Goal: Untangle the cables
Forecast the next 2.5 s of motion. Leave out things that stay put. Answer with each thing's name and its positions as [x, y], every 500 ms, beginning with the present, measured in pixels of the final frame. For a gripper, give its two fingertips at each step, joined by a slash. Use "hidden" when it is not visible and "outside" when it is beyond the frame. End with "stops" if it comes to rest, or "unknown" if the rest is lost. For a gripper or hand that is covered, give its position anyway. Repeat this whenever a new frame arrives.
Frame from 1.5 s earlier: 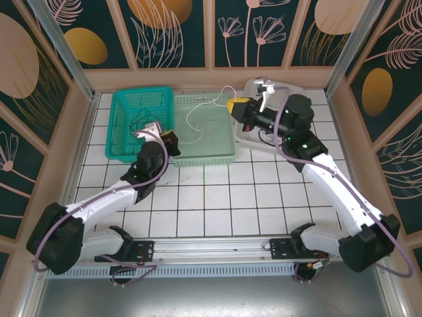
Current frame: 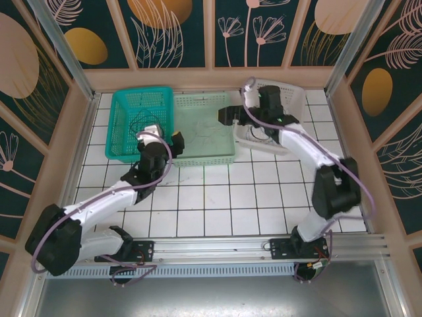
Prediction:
robot's left gripper: [152, 138]/[175, 133] [118, 156]/[143, 148] [102, 161]/[127, 152] [106, 155]/[130, 148] [109, 143]/[133, 138] [112, 144]/[136, 140]
robot's right gripper: [218, 114]/[234, 112] [281, 147]/[303, 150] [288, 139]/[310, 143] stops

